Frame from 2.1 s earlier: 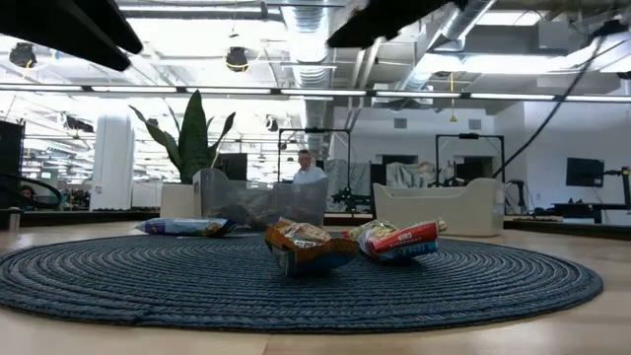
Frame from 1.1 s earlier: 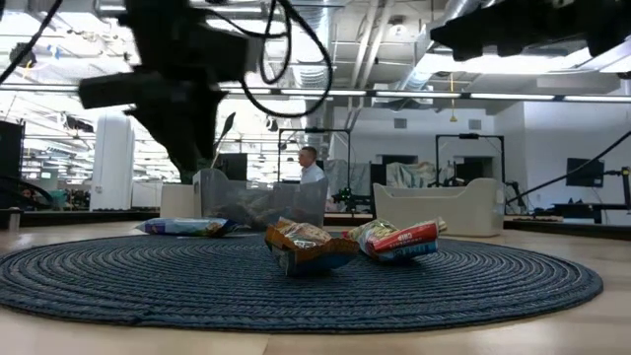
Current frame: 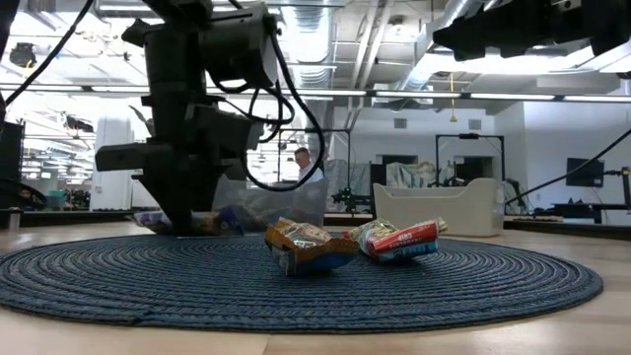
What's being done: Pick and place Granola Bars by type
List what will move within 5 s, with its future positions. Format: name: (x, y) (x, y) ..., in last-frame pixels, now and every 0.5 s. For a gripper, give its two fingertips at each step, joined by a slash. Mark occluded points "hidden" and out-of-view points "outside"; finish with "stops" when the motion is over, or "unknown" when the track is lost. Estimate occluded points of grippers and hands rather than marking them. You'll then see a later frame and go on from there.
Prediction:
purple and blue granola bar: (187, 223) (190, 223) (275, 183) (361, 189) (406, 231) (406, 231) (406, 230) (403, 229) (406, 228) (413, 218) (417, 170)
robot's left gripper: (202, 227)/(185, 236) (202, 230)/(198, 232) (292, 183)/(290, 184) (360, 141)/(360, 143) (322, 172)/(317, 175) (220, 209)/(185, 216) (208, 193)/(179, 204) (201, 182)/(174, 195) (202, 167)/(177, 185) stops
robot's right gripper: (448, 31)/(433, 37) (448, 32)/(434, 38) (449, 32)/(434, 38) (452, 43)/(436, 47) (452, 95)/(435, 97) (399, 152)/(389, 153) (420, 210)/(402, 208) (425, 241)/(408, 236) (415, 237)/(402, 234) (409, 233)/(405, 232) (404, 182)/(402, 181)

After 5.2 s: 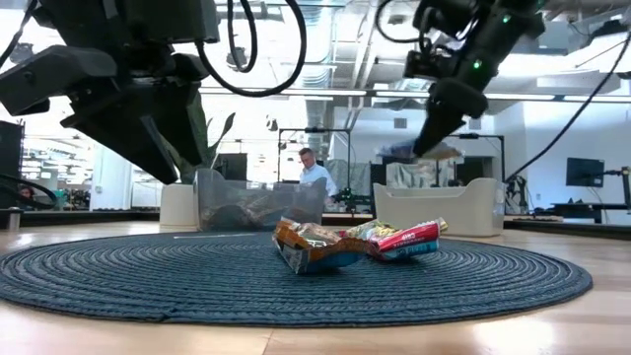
orange and green granola bar: (317, 247) (317, 247) (317, 247) (318, 246) (319, 246) (321, 245) (318, 245) (304, 243) (300, 209) (287, 145) (265, 142)
round blue woven placemat: (289, 278) (289, 278) (289, 278) (289, 278) (289, 278) (289, 278) (288, 277) (285, 274) (280, 270) stops
robot's left gripper: (199, 165)/(174, 183) (205, 159)/(184, 178) (205, 159)/(184, 178) (240, 148)/(211, 165) (304, 157)/(262, 168) (328, 199)/(281, 213) (333, 240)/(284, 259) (313, 251)/(281, 263) (298, 234)/(279, 239) (293, 140)/(285, 146) (260, 136)/(260, 143)
robot's right gripper: (415, 155)/(415, 154) (433, 165)/(435, 164) (431, 192)/(436, 187) (408, 139)/(412, 136) (417, 144)/(405, 138) (429, 149)/(412, 144) (435, 148)/(415, 145) (435, 148)/(415, 145) (435, 148)/(415, 145) (435, 148)/(415, 146) (431, 145)/(411, 142)

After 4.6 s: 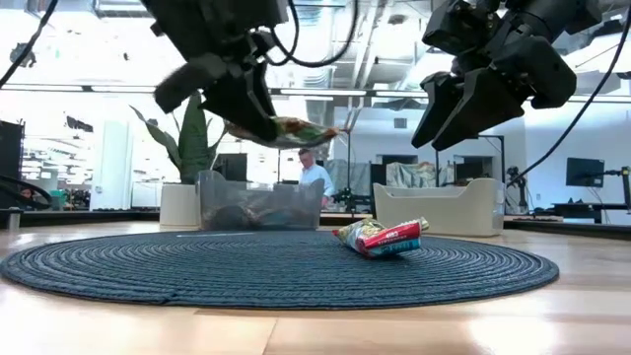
orange and green granola bar: (284, 131) (260, 145) (251, 176) (258, 208) stops
red and blue Chewy granola bar: (381, 238) (381, 238) (381, 238) (381, 238) (382, 238) (384, 238) (400, 239) (412, 241) stops
round blue woven placemat: (279, 269) (279, 269) (279, 269) (279, 269) (283, 269) (291, 270) (305, 279) (311, 286) stops
robot's left gripper: (281, 132)/(277, 139) (254, 141)/(255, 148) (238, 148)/(242, 159) (249, 156)/(248, 166) (240, 175)/(221, 186) (220, 221)/(201, 230) (217, 264)/(191, 274) stops
robot's right gripper: (435, 148)/(415, 145) (431, 145)/(411, 142) (431, 144)/(411, 142) (435, 187)/(409, 179) (421, 192)/(395, 192) (437, 250)/(406, 246) (477, 256)/(439, 252) (485, 256)/(443, 253) (470, 245)/(429, 243) (446, 231)/(408, 229) (434, 221)/(397, 219)

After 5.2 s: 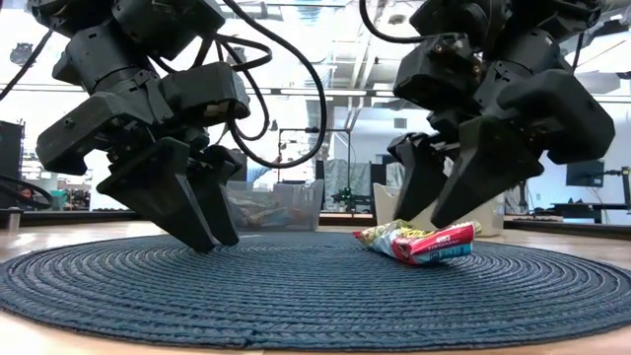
red and blue Chewy granola bar: (417, 243) (417, 243) (417, 243) (400, 244) (383, 245) (381, 244) (407, 235) (384, 218) (346, 199) (309, 180) (161, 113)
round blue woven placemat: (311, 289) (311, 289) (311, 289) (311, 288) (312, 287) (312, 285) (313, 285) (315, 283) (317, 281) stops
robot's left gripper: (218, 265)/(190, 275) (218, 265)/(190, 274) (219, 264)/(191, 274) (220, 264)/(192, 273) (244, 230)/(217, 239) (321, 173)/(294, 183) (367, 234)/(346, 255) (368, 242)/(352, 259) (350, 244)/(345, 249) (281, 182)/(273, 185) (167, 111)/(159, 113)
robot's right gripper: (435, 222)/(399, 221) (433, 223)/(398, 222) (432, 225)/(399, 223) (409, 235)/(371, 232) (419, 242)/(385, 236) (415, 252)/(386, 245) (416, 254)/(388, 248) (417, 255)/(390, 249) (421, 259)/(393, 252) stops

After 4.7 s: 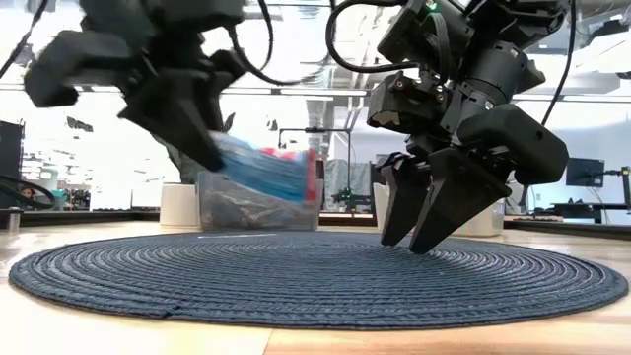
red and blue Chewy granola bar: (254, 168) (99, 76) hidden hidden hidden hidden hidden hidden hidden hidden hidden
round blue woven placemat: (318, 279) (318, 279) (312, 279) (302, 277) (292, 275) stops
robot's left gripper: (232, 166)/(225, 170) (82, 93)/(68, 92) outside outside outside outside outside (198, 8)/(211, 8) outside outside outside
robot's right gripper: (422, 260)/(393, 253) (420, 259)/(392, 253) (414, 257)/(387, 250) (413, 256)/(386, 249) (397, 249)/(373, 243) (382, 211)/(361, 210) (353, 34)/(332, 37) (321, 13)/(322, 20) outside/(335, 5) outside outside/(414, 5)

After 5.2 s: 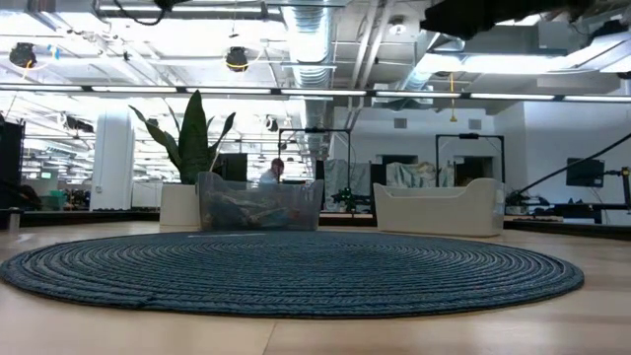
robot's left gripper: outside (180, 12)/(178, 3) (174, 24)/(168, 14) (155, 30)/(148, 20) (170, 61)/(166, 55) (170, 66)/(167, 61) (171, 72)/(169, 68) (171, 78)/(169, 74) (171, 83)/(168, 80) (166, 76)/(157, 75) (168, 81)/(161, 80)
robot's right gripper: (423, 14)/(419, 24) (445, 5)/(433, 20) (466, 34)/(457, 45) (505, 41)/(490, 52) (509, 41)/(491, 53) (513, 46)/(491, 59) (507, 56)/(487, 75) (498, 83)/(484, 96) stops

